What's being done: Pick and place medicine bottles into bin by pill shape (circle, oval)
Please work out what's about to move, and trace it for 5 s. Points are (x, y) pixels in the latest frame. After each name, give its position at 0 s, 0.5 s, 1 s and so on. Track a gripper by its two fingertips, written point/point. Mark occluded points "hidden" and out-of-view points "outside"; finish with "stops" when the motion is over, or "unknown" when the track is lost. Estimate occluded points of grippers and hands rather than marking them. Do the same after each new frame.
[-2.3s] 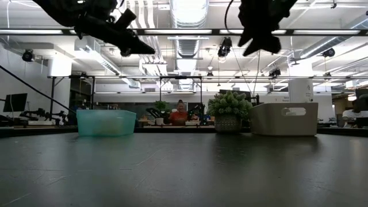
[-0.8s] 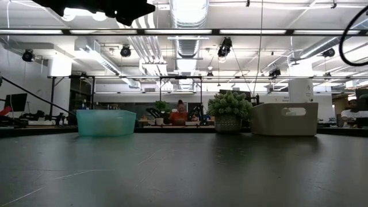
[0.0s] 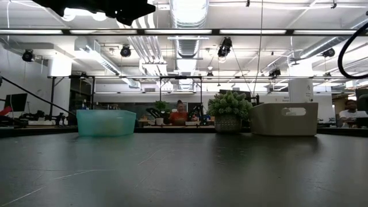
amber pill bottle: hidden hidden (239, 67) (195, 75) (177, 77) (169, 78) (160, 79) (150, 65) (143, 54) (141, 51) (134, 35)
left gripper: (155, 10)/(155, 7) (155, 12)/(155, 9) (153, 24)/(154, 22) (153, 33)/(150, 26) (154, 49)/(151, 43) (154, 69)/(153, 64) (154, 88)/(155, 85) (153, 84)/(156, 80) (153, 77)/(156, 73) (153, 71)/(156, 67) (152, 49)/(151, 42)
right gripper: outside outside (237, 51)/(248, 68) (194, 64)/(203, 74) (175, 67)/(183, 76) (164, 66)/(173, 75) (153, 66)/(162, 75) (143, 54)/(153, 65) (137, 46)/(147, 58) (145, 38)/(152, 52) (156, 28)/(158, 42)

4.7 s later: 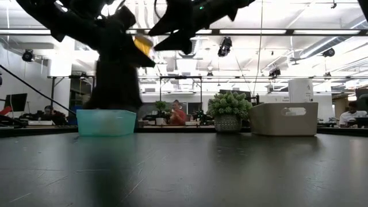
amber pill bottle: (140, 49) (130, 25) (132, 30) (132, 32) (133, 33) (133, 33) (131, 38) (127, 54) (124, 60) (127, 37) (131, 9)
left gripper: (153, 67)/(155, 63) (151, 37)/(149, 28) (154, 42)/(152, 35) (154, 44)/(152, 36) (154, 45)/(152, 37) (154, 46)/(152, 39) (153, 49)/(151, 44) (150, 57)/(148, 52) (148, 61)/(147, 56) (148, 37)/(148, 29) (151, 8)/(151, 4)
right gripper: (148, 34)/(154, 49) (160, 25)/(161, 38) (141, 19)/(144, 32) (136, 20)/(141, 33) (133, 23)/(140, 35) (135, 25)/(138, 35) (134, 29)/(136, 35) (137, 36)/(141, 45) (150, 52)/(153, 62) (184, 28)/(187, 35) (187, 25)/(188, 31)

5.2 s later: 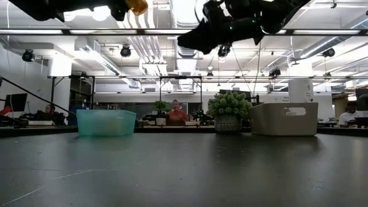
amber pill bottle: (133, 1) (142, 22) (145, 28) (145, 29) (146, 30) (147, 35) (159, 50) (160, 52) (160, 52) (144, 70) (123, 92)
left gripper: (152, 0)/(152, 0) (163, 18)/(162, 10) (166, 24)/(166, 14) (166, 24)/(166, 14) (166, 24)/(166, 14) (162, 25)/(162, 13) (159, 30)/(156, 18) (162, 40)/(163, 36) (163, 42)/(163, 38) (148, 62)/(149, 58) (129, 86)/(131, 84)
right gripper: (177, 39)/(178, 44) (178, 35)/(178, 45) (159, 28)/(162, 45) (149, 28)/(156, 44) (144, 30)/(154, 42) (146, 35)/(153, 41) (158, 54)/(163, 58) (159, 55)/(164, 59) (159, 55)/(164, 59) (163, 62)/(168, 68) (168, 70)/(174, 80)

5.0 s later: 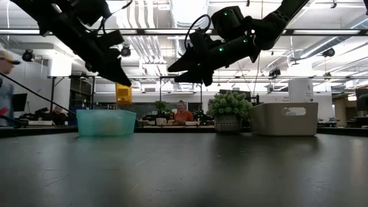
amber pill bottle: (123, 92) (117, 94) (116, 102) (115, 117) (113, 127) stops
left gripper: (129, 86)/(131, 84) (122, 90)/(125, 88) (122, 98)/(124, 95) (123, 99)/(125, 96) (128, 88)/(130, 85) (132, 64)/(133, 62) (119, 49)/(120, 46) (101, 40)/(101, 37) (94, 36)/(93, 32) (90, 30)/(89, 26) (90, 32)/(90, 28)
right gripper: (168, 70)/(174, 80) (168, 70)/(174, 80) (168, 71)/(174, 80) (168, 71)/(174, 80) (168, 72)/(174, 80) (176, 62)/(181, 69) (204, 50)/(207, 55) (239, 42)/(240, 45) (261, 39)/(261, 42) (275, 22)/(271, 29) (282, 19)/(278, 26)

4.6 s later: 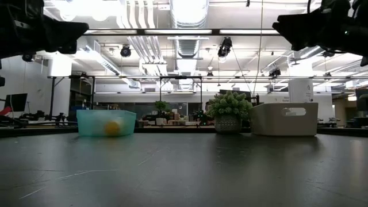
left gripper: (89, 28)/(88, 24) (90, 33)/(90, 29) (92, 38)/(92, 34) (93, 41)/(93, 38) stops
right gripper: (278, 18)/(273, 25) (283, 19)/(279, 26) (285, 29)/(283, 34) (282, 45)/(281, 48) stops

